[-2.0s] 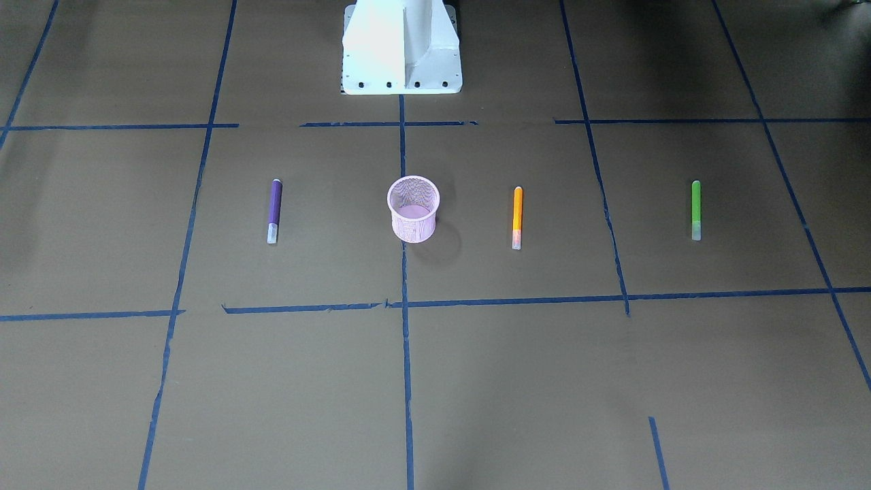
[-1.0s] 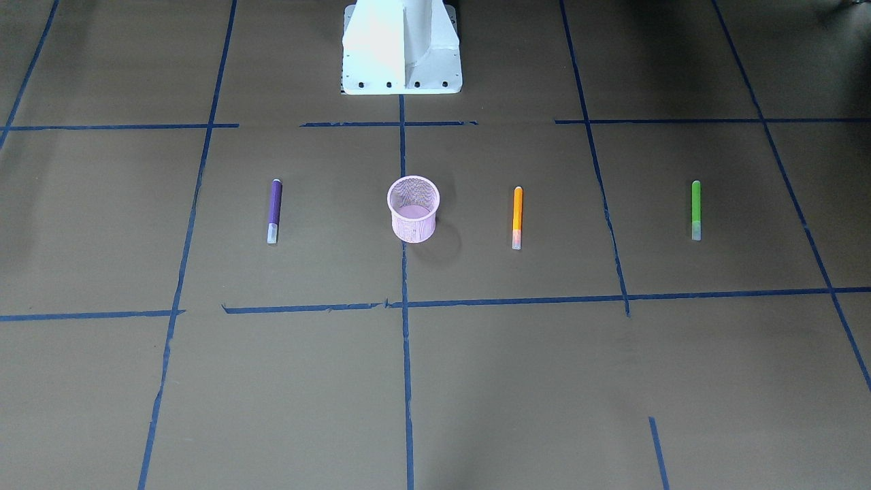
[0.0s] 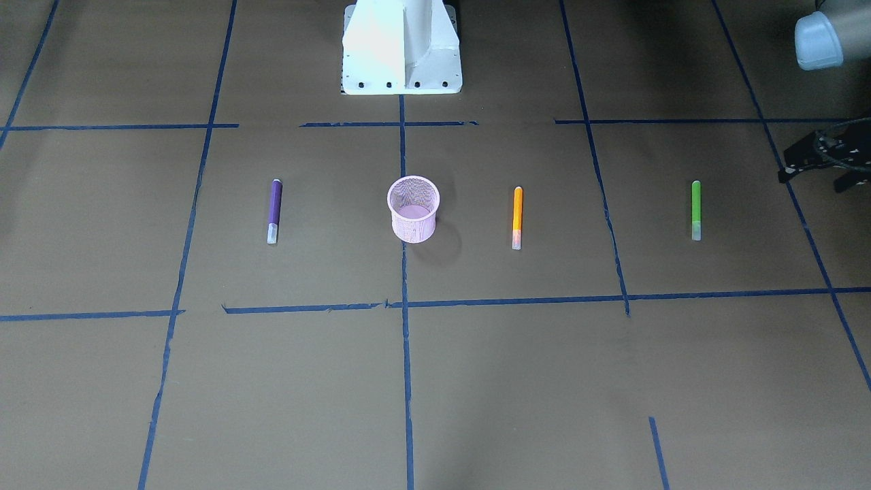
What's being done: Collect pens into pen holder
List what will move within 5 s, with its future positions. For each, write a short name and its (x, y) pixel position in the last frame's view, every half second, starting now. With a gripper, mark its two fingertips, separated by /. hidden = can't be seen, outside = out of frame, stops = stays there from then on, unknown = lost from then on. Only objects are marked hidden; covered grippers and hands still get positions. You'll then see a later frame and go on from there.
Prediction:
robot's left gripper: (835, 190)/(783, 181) (788, 197)/(737, 188) (769, 206)/(719, 196) (763, 208)/(713, 198) (757, 210)/(707, 199) (756, 225)/(708, 213) (750, 228)/(704, 216) (734, 233)/(689, 220) (731, 239)/(687, 226) (727, 240)/(684, 226) (716, 239)/(689, 231)

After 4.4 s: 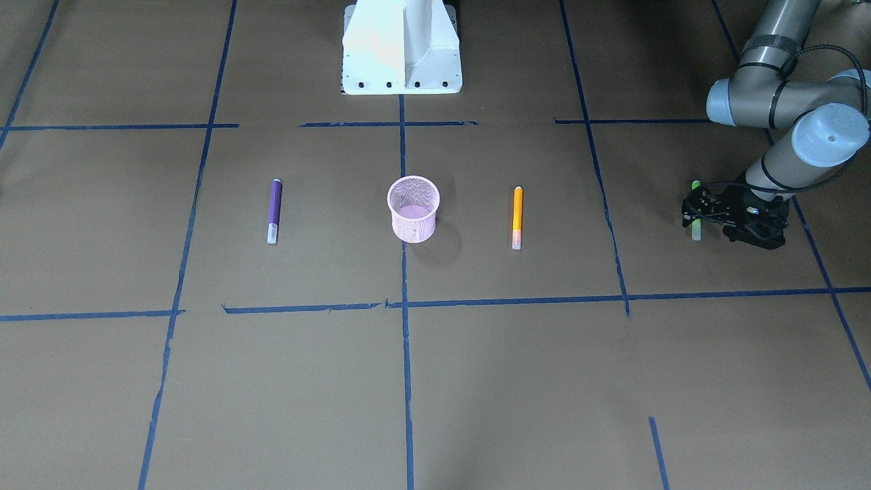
green pen: (695, 211) (698, 211) (701, 212) (703, 207) (700, 187) (626, 179) (546, 172) (482, 172) (430, 179) (405, 189) (406, 201)
robot's left gripper: (728, 240)/(684, 226) (717, 239)/(687, 230) (706, 237)/(696, 234) (699, 235)/(691, 232) (690, 208)/(681, 204) (616, 200)/(606, 196) (529, 187)/(519, 183) (459, 198)/(450, 194) (411, 197)/(402, 191) (391, 212)/(382, 205) (396, 225)/(388, 219)

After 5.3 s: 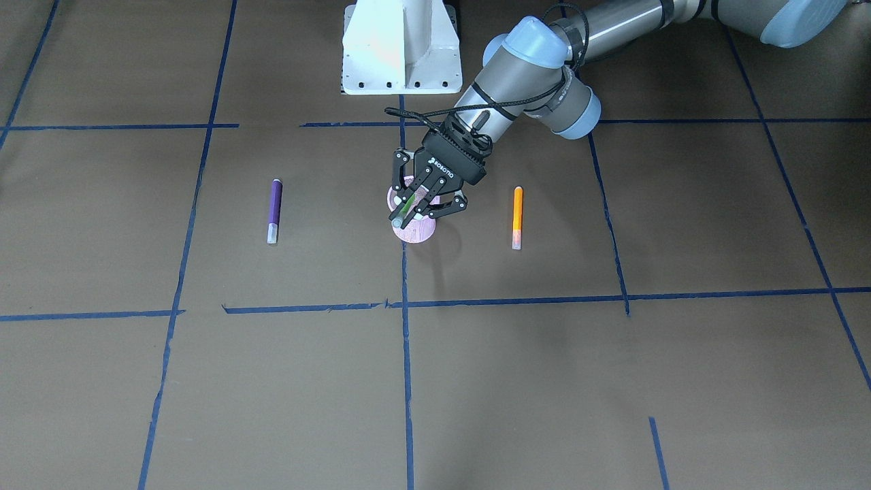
robot's left gripper: (398, 229)/(390, 223) (399, 230)/(389, 222) (415, 233)/(374, 203) (442, 242)/(394, 213) (497, 242)/(444, 218) (542, 238)/(488, 220) (548, 239)/(495, 223) (555, 237)/(504, 225) (554, 228)/(505, 214) (566, 225)/(517, 209) (553, 225)/(507, 210)
robot's right gripper: outside outside outside outside outside outside outside outside outside outside (77, 228)/(64, 234)

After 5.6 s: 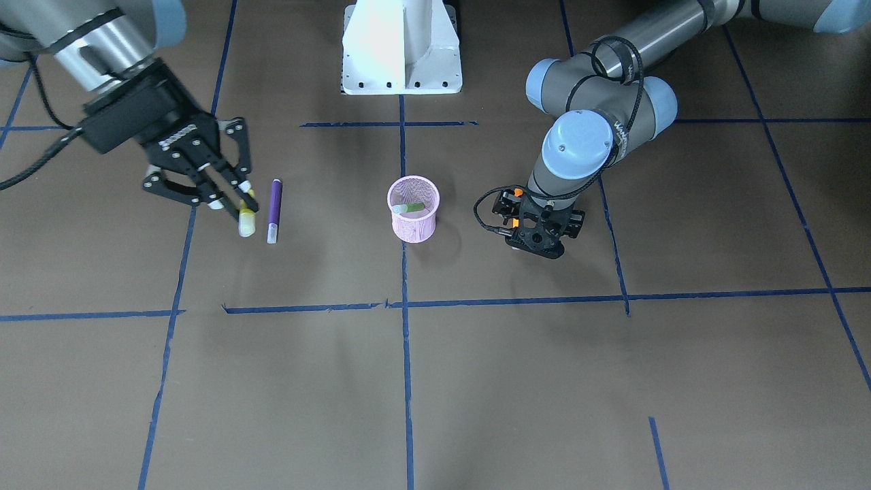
yellow pen: (245, 210) (304, 197) (364, 184) (408, 178) (414, 192) (419, 206) (420, 211) stops
robot's left gripper: (550, 238)/(505, 223) (544, 238)/(501, 225) (544, 237)/(501, 224) (542, 237)/(498, 224) (541, 236)/(498, 223) (540, 236)/(497, 223) (540, 236)/(497, 223) (540, 236)/(497, 223) (540, 236)/(497, 223) (540, 236)/(497, 223) (532, 235)/(504, 227)
robot's right gripper: (251, 211)/(239, 218) (331, 192)/(320, 199) (388, 176)/(378, 183) (424, 185)/(414, 191) (436, 220)/(426, 225) (435, 222)/(426, 227) (430, 219)/(421, 224) (437, 208)/(411, 222) (449, 175)/(398, 203) (400, 172)/(343, 197) (320, 182)/(258, 205)

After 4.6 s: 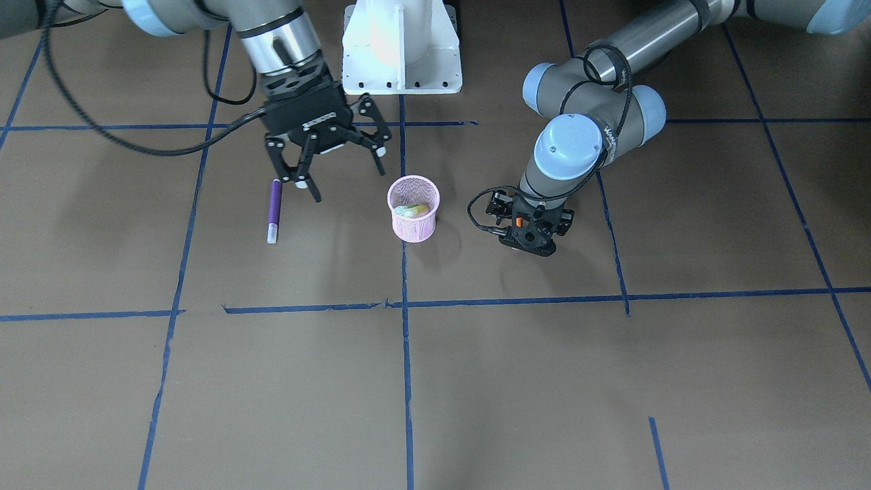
orange pen: (517, 218) (519, 219) (521, 221) (523, 224) (523, 230) (521, 231) (508, 220) (477, 212) (447, 203) (429, 201) (425, 206)
robot's left gripper: (540, 236)/(498, 223) (531, 235)/(505, 227) (522, 233)/(513, 230) (528, 239)/(520, 236) (532, 249)/(523, 246) (520, 237)/(510, 233) (510, 232)/(499, 228) (474, 231)/(463, 227) (433, 220)/(423, 215) (417, 220)/(408, 216) (423, 233)/(414, 229)
robot's right gripper: (383, 174)/(325, 199) (304, 184)/(242, 207) (238, 196)/(177, 216) (245, 199)/(187, 214) (275, 203)/(221, 211) (285, 212)/(235, 214) (293, 226)/(246, 227) stops

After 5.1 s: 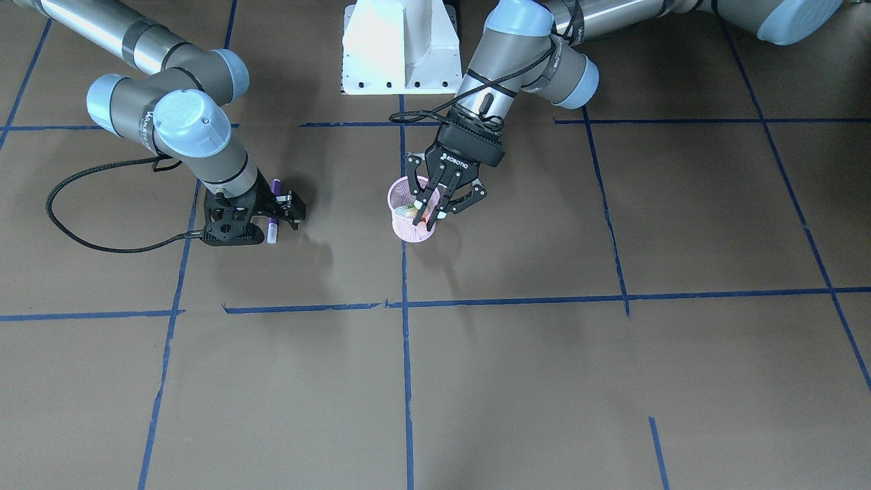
robot's left gripper: (423, 232)/(414, 228) (415, 223)/(407, 219) (417, 221)/(407, 217) (433, 221)/(391, 202) (438, 220)/(389, 197) (454, 230)/(404, 210) (508, 244)/(454, 229) (586, 250)/(532, 240) (665, 249)/(612, 237) (821, 250)/(764, 234) outside
robot's right gripper: (296, 228)/(249, 230) (296, 229)/(249, 230) (296, 228)/(250, 230) (297, 228)/(251, 230) (298, 228)/(252, 229) (295, 229)/(253, 229) (286, 230)/(267, 230) (282, 231)/(269, 231) (280, 231)/(271, 231) (275, 234)/(267, 234) (264, 242)/(255, 242)

